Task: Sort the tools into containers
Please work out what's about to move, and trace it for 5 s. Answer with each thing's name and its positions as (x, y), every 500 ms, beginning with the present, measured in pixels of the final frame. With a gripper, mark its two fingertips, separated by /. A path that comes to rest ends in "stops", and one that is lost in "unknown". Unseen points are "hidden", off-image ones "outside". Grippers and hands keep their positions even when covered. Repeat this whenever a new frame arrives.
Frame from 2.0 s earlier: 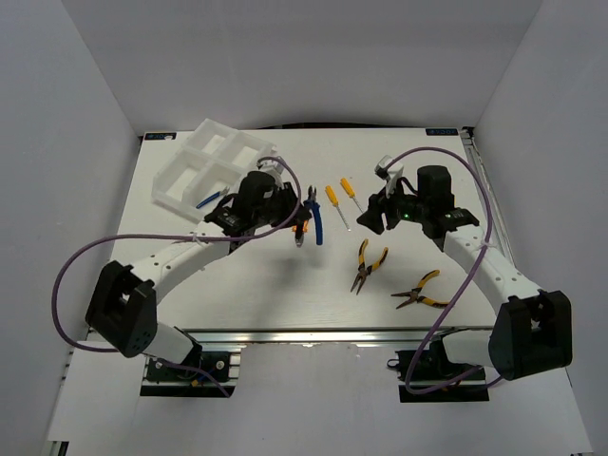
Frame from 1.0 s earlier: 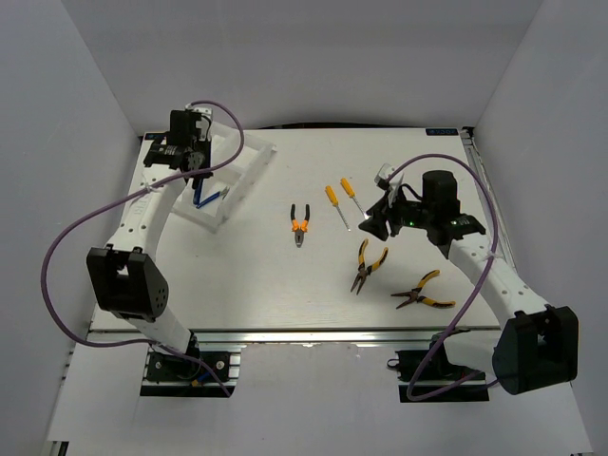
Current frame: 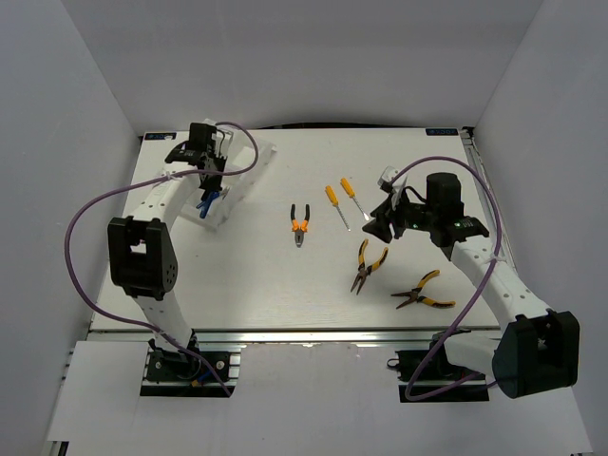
orange and black combination pliers: (299, 224) (299, 224) (299, 224) (299, 224) (299, 224) (299, 224) (299, 224) (281, 212) (218, 175) (190, 167) (183, 168)
robot's left gripper: (209, 186)/(214, 188) (202, 179)/(216, 182) (236, 178)/(257, 177) (277, 212)/(303, 207) (278, 205)/(301, 201) (285, 214)/(299, 212) (291, 215)/(293, 215) (289, 199)/(289, 199) (199, 154)/(200, 154) (179, 157)/(180, 157) (172, 159)/(175, 158)

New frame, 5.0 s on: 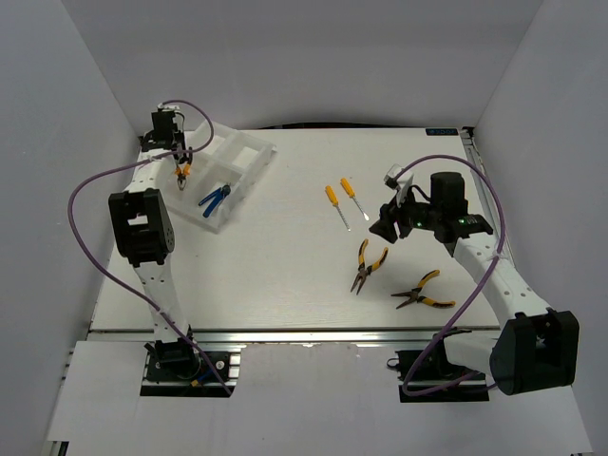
yellow and black long-nose pliers: (367, 266) (367, 266) (367, 266) (365, 265) (364, 265) (364, 265) (364, 265) (369, 270) (355, 243) (349, 232) (345, 231)
robot's left gripper: (173, 158)/(175, 158) (159, 164)/(186, 161) (139, 184)/(169, 171) (183, 226)/(204, 212) (260, 243)/(282, 235) (276, 238)/(298, 231) (285, 241)/(307, 235) (313, 238)/(331, 233) (331, 233)/(348, 229) (342, 226)/(353, 225) (342, 222)/(345, 222)
robot's right gripper: (370, 228)/(380, 215) (368, 232)/(377, 218) (379, 240)/(394, 234) (378, 261)/(393, 262) (382, 260)/(392, 262) (376, 245)/(393, 245) (370, 253)/(386, 253) (377, 253)/(380, 253) (362, 221)/(365, 221) (353, 209)/(356, 209) (349, 209)/(351, 209)

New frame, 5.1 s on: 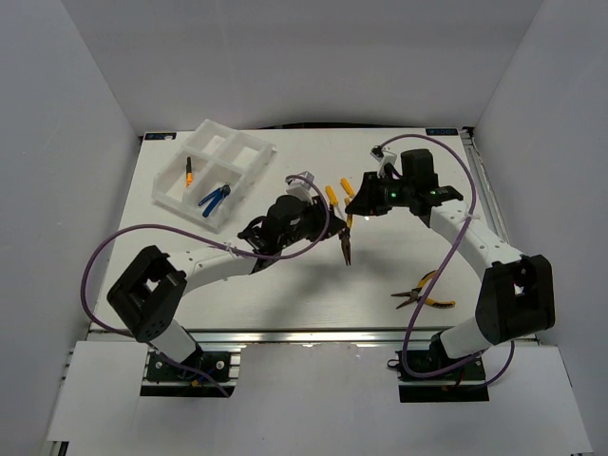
yellow and black long-nose pliers: (344, 231) (261, 179) (175, 138) (182, 162) (186, 171) stops
yellow and black long-nose pliers: (422, 293) (422, 293) (422, 293) (422, 293) (422, 293) (422, 293) (422, 293) (422, 293) (416, 287) (400, 273) (350, 217)
robot's left gripper: (340, 222)/(343, 222) (243, 154)/(247, 153) (175, 141)/(179, 141) (177, 148)/(181, 148) (169, 153)/(188, 151) (169, 167)/(192, 159) (183, 220)/(204, 203) (217, 231)/(230, 219) (263, 234)/(275, 226) (298, 236)/(311, 230) (330, 228)/(344, 224)
robot's right gripper: (345, 210)/(350, 209) (348, 208)/(350, 205) (358, 212)/(358, 212) (367, 221)/(369, 217) (374, 252)/(371, 225) (395, 283)/(387, 256) (434, 279)/(427, 257) (434, 285)/(426, 265) (425, 285)/(424, 280) (408, 265)/(408, 263) (358, 220)/(359, 218)

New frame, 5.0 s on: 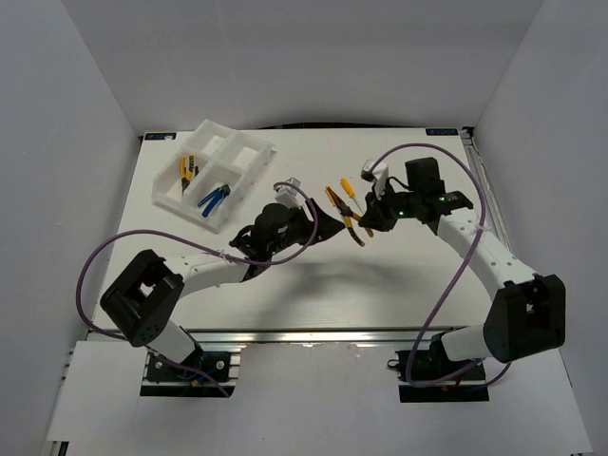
yellow and black long-nose pliers: (350, 217) (342, 199) (344, 202) (337, 207) (324, 210) (276, 198) (185, 158) (169, 147) (179, 165) (192, 167) (195, 172)
robot's left gripper: (329, 228)/(343, 224) (328, 226)/(342, 223) (315, 214)/(330, 211) (329, 220)/(341, 218) (337, 222)/(339, 222) (279, 206)/(281, 205) (186, 161)/(187, 158) (176, 149)/(174, 145) (182, 163)/(180, 159) (199, 161)/(197, 158) (203, 168)/(200, 164)
robot's right gripper: (360, 221)/(361, 220) (349, 209)/(351, 207) (354, 211)/(356, 210) (345, 216)/(347, 215) (343, 222)/(345, 221) (333, 230)/(344, 217) (338, 226)/(338, 226) (342, 223)/(342, 223) (343, 224)/(343, 224) (346, 227)/(346, 227) (349, 227)/(349, 227)

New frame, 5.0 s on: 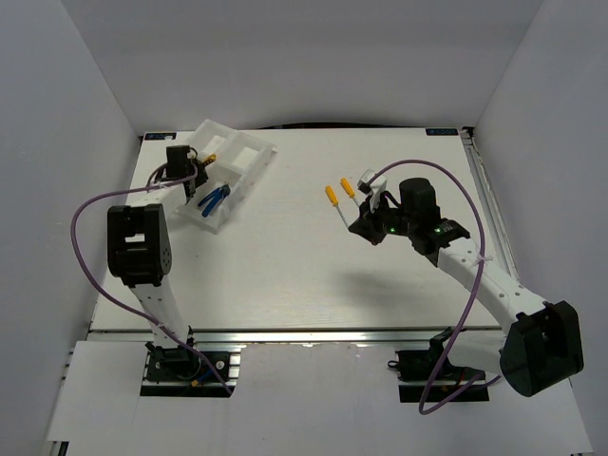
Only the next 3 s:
robot's left gripper: (202, 169)/(199, 164) (197, 168)/(186, 151) (201, 178)/(194, 153) (175, 214)/(188, 190) (186, 221)/(200, 203) (202, 212)/(211, 200) (260, 218)/(270, 208)
robot's right gripper: (349, 227)/(349, 227) (349, 229)/(350, 229) (341, 220)/(354, 205) (347, 204)/(362, 197) (347, 190)/(360, 185) (351, 189)/(355, 187) (353, 195)/(357, 193)

